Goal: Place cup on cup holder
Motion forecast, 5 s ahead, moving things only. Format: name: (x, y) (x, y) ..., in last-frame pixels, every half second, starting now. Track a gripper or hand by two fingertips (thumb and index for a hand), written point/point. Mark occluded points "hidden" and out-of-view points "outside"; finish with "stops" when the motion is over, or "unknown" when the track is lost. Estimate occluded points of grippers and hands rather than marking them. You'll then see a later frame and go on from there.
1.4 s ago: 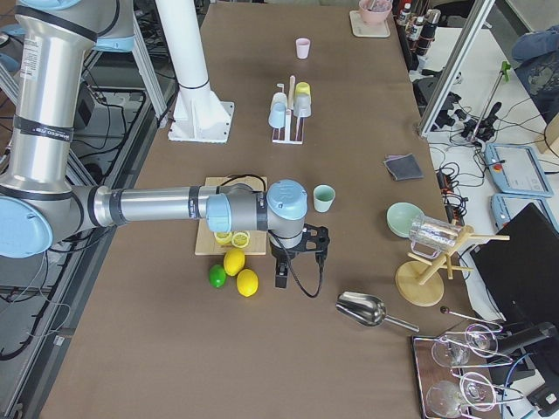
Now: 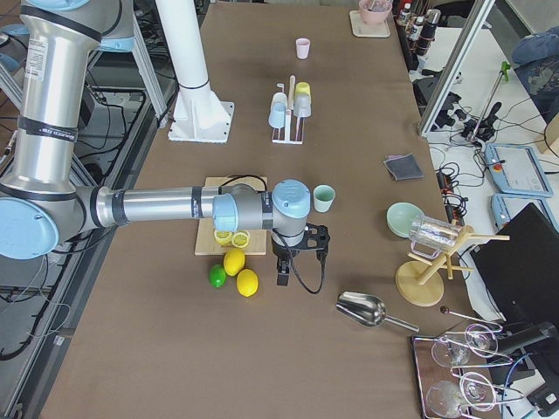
robot's left gripper: outside outside outside outside outside outside outside outside/(314, 3) outside/(325, 7) outside/(334, 9) (338, 1)/(335, 10)
robot's right gripper: (284, 254)/(282, 282) (283, 249)/(282, 276) (297, 229)/(301, 254) (313, 197)/(322, 218) (322, 176)/(335, 192) (337, 169)/(352, 182) (333, 179)/(350, 190) (328, 178)/(349, 187) (329, 183)/(352, 188) (327, 187)/(350, 192) (325, 186)/(347, 191)

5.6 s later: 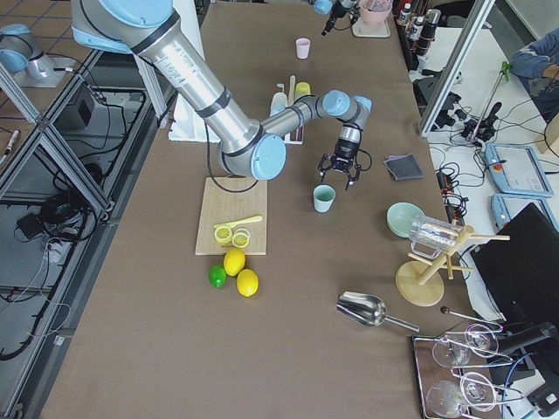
robot's left gripper: (324, 28)/(320, 37) (320, 32)/(316, 41) (315, 37)/(313, 46) (313, 44)/(311, 52) (310, 47)/(305, 55) (309, 47)/(303, 55) (308, 49)/(302, 57) stops
robot's right gripper: (320, 184)/(343, 191) (312, 188)/(334, 195) (309, 191)/(330, 198) (308, 194)/(329, 201) (307, 197)/(329, 204) (306, 201)/(328, 207) (305, 204)/(327, 209) (303, 205)/(325, 211) stops

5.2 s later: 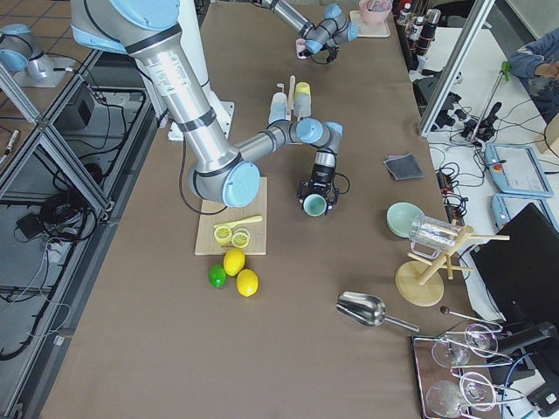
mint green cup: (315, 203) (315, 208) (318, 210) (322, 209) (326, 207) (330, 194) (334, 182) (335, 167) (331, 147) (328, 126) (316, 105)
pink cup: (302, 48) (301, 48) (304, 43) (310, 35) (316, 29) (325, 33) (335, 36) (338, 39) (332, 44) (327, 48) (313, 49)
person's hand: (551, 67)/(556, 73) (551, 66)/(556, 72) (552, 64)/(556, 70) (553, 61)/(557, 68) (554, 58)/(557, 65) (555, 55)/(557, 61) (557, 52)/(557, 58) stops
robot's left gripper: (305, 47)/(299, 54) (303, 48)/(298, 54) (302, 43)/(297, 49) (306, 34)/(300, 39) (319, 26)/(312, 32) (330, 26)/(322, 32) (337, 30)/(330, 38) (344, 42)/(336, 50) (348, 48)/(338, 54) (335, 51)/(324, 55) (322, 49)/(309, 50)
robot's right gripper: (303, 211)/(324, 215) (306, 213)/(322, 217) (308, 213)/(324, 216) (311, 213)/(328, 216) (316, 211)/(334, 213) (323, 200)/(341, 201) (324, 185)/(343, 184) (326, 169)/(344, 171) (321, 144)/(338, 148) (321, 112)/(337, 118) (317, 89)/(332, 98)

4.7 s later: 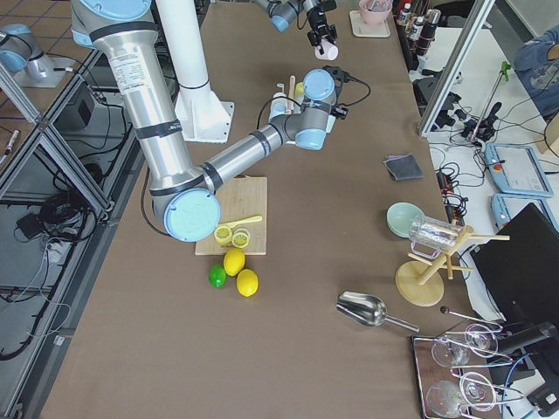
mint green cup: (327, 120) (312, 98) (310, 97) (310, 98) (307, 101) (305, 103) (303, 104) (302, 106) (302, 110) (303, 115) (303, 118)
pink cup: (326, 50) (307, 48) (296, 53) (285, 58) (282, 65) (280, 70) (279, 74) stops
robot's left gripper: (331, 51)/(320, 55) (317, 49)/(304, 50) (296, 61)/(282, 61) (291, 58)/(277, 58) (290, 63)/(277, 65) (289, 70)/(275, 72) (287, 72)/(274, 74) (287, 74)/(274, 76) stops
robot's right gripper: (321, 105)/(337, 111) (314, 84)/(328, 92) (309, 80)/(322, 89) (314, 85)/(326, 93) (310, 89)/(322, 97) (307, 90)/(319, 98) (304, 92)/(316, 100) (302, 92)/(314, 100) (298, 91)/(314, 102) stops

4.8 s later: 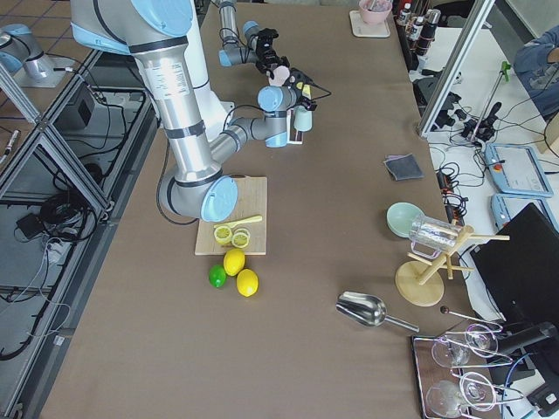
pink cup: (279, 78) hidden hidden hidden hidden hidden hidden (279, 93) stops
robot's left gripper: (287, 76)/(274, 79) (287, 77)/(274, 80) (289, 78)/(276, 82) (292, 76)/(274, 81) (293, 68)/(276, 73) (319, 53)/(303, 62) (345, 42)/(332, 54) (353, 33)/(340, 43) (336, 24)/(325, 31) (321, 18)/(313, 26) (320, 10)/(316, 20)
robot's right gripper: (298, 91)/(314, 102) (297, 89)/(313, 100) (292, 81)/(308, 92) (301, 96)/(317, 107) (314, 122)/(330, 134) (326, 145)/(339, 161) (323, 189)/(328, 211) (305, 239)/(303, 265) (297, 268)/(294, 296) (291, 287)/(290, 318) (294, 283)/(293, 314)

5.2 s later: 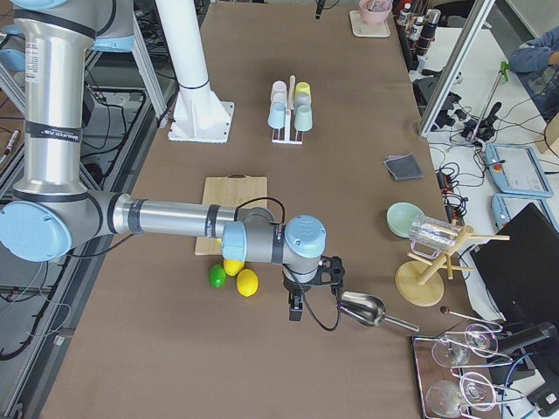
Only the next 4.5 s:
person's hand: (557, 56)/(557, 61) (557, 58)/(557, 64) (554, 67)/(553, 74) (550, 80)/(545, 89) (548, 87)/(543, 97) (548, 92)/(542, 101) stops
robot's left gripper: (320, 7)/(317, 17) outside/(308, 5) outside outside stops

